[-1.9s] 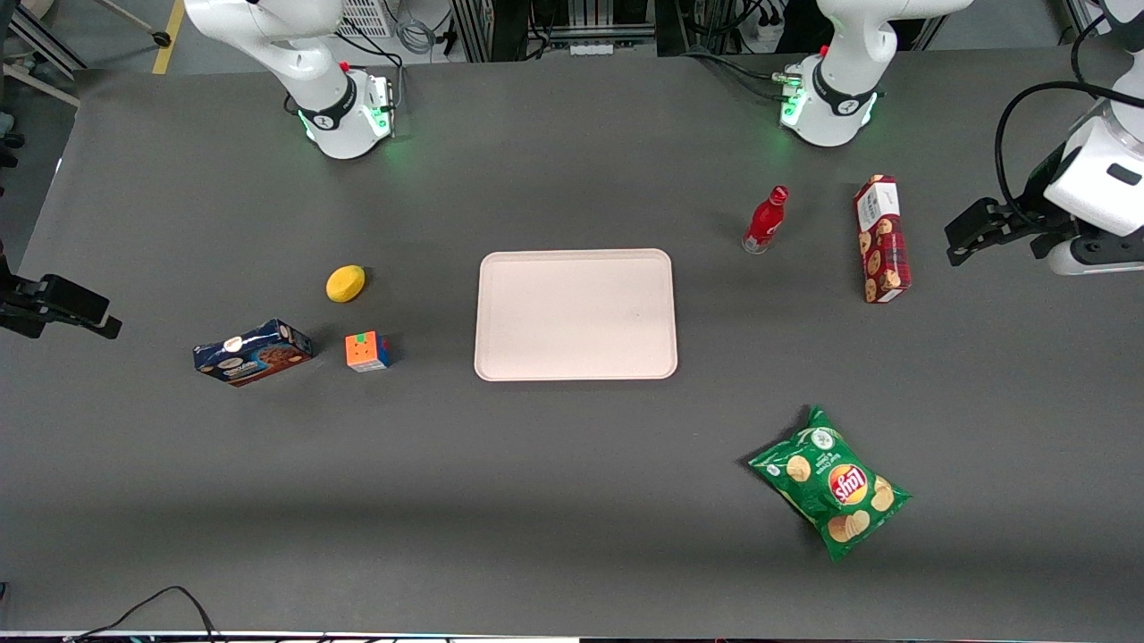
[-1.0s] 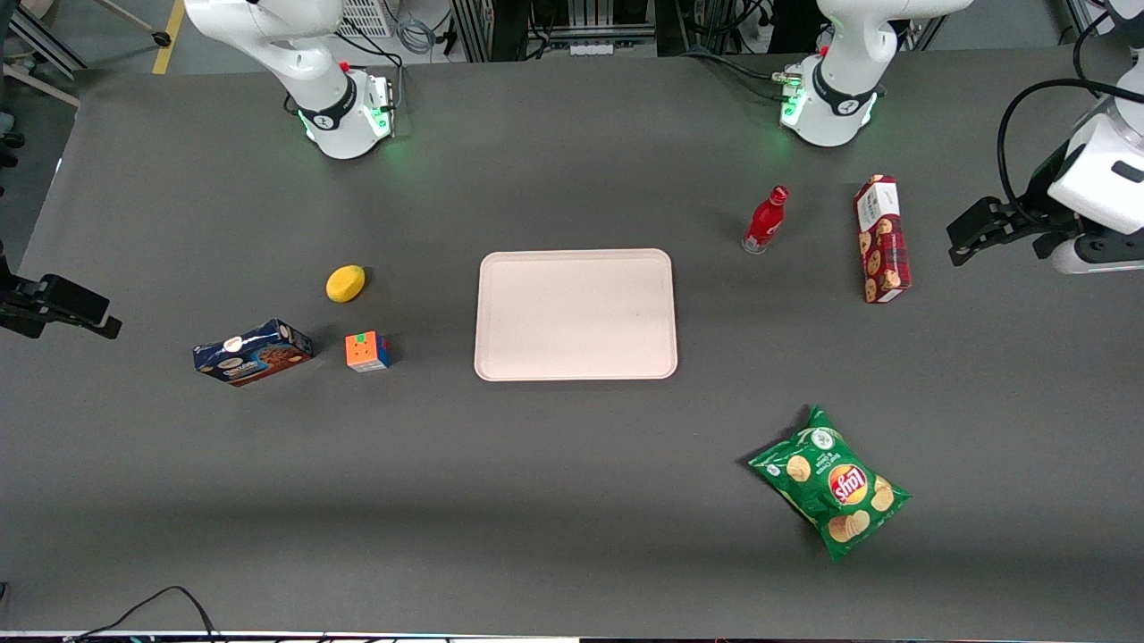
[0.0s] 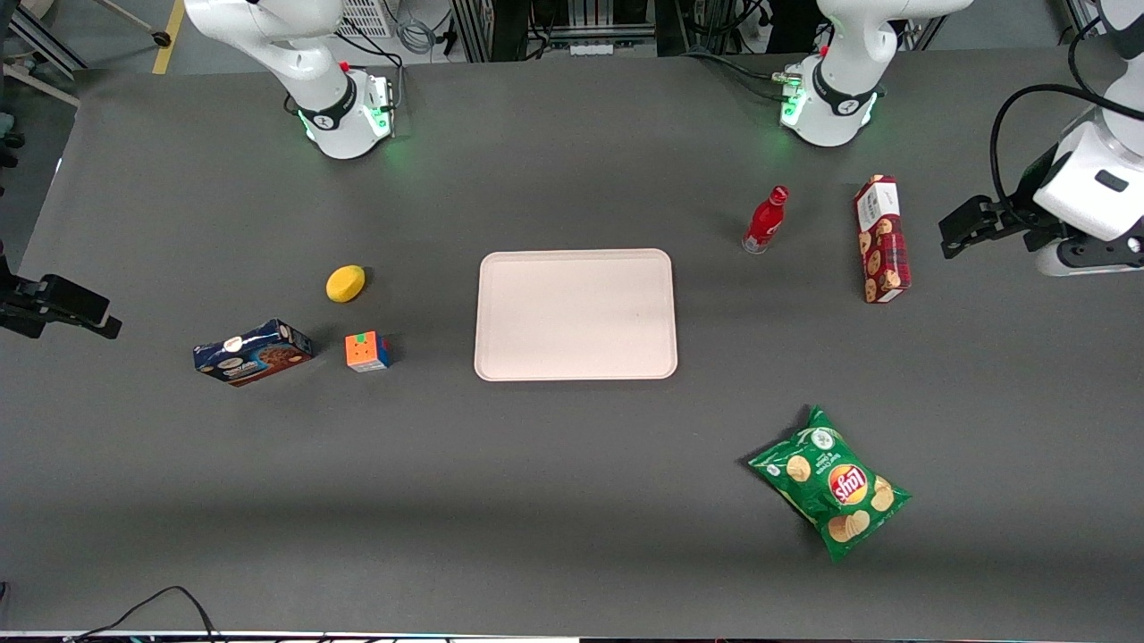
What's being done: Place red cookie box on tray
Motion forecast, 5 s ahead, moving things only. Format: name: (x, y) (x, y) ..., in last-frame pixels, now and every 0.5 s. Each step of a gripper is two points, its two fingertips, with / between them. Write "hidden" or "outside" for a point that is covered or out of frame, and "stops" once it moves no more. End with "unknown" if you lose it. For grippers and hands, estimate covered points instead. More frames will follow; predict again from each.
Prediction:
red cookie box: (881, 239) (881, 239) (881, 239) (881, 239) (881, 239) (881, 239) (881, 239) (881, 239) (881, 239) (900, 255) (910, 265)
gripper: (947, 254)/(1023, 246) (929, 253)/(1001, 249) (903, 258)/(966, 256) (898, 245)/(953, 247) (880, 250)/(932, 254) (871, 258)/(919, 263) (862, 248)/(908, 252) (859, 248)/(904, 254) (857, 248)/(899, 254) (878, 256)/(893, 257) (911, 282)/(923, 283)

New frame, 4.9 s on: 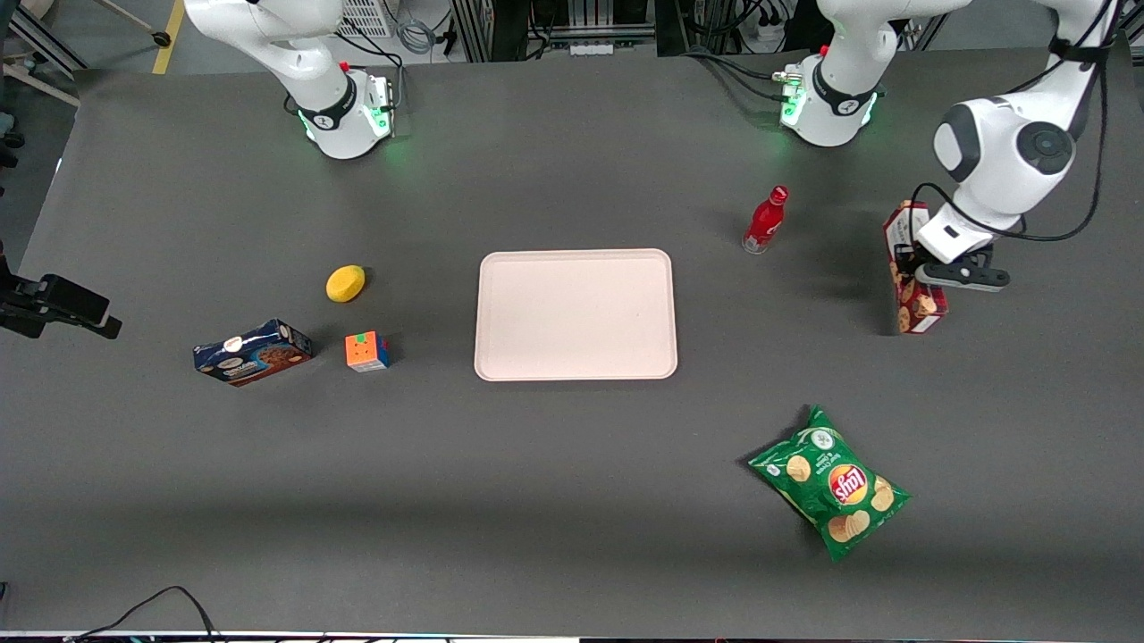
red cookie box: (915, 268) (886, 251) (857, 233) (820, 227) (755, 259) (690, 291) (663, 309) (656, 309) stops
gripper: (904, 280)/(916, 282) (956, 263)/(970, 265) (952, 256)/(968, 258) (781, 237)/(796, 236) (657, 252)/(670, 253) (651, 297)/(664, 297) (656, 322)/(667, 322) (647, 319)/(658, 319) (641, 319)/(655, 319) (624, 322)/(670, 321) (618, 330)/(668, 330)

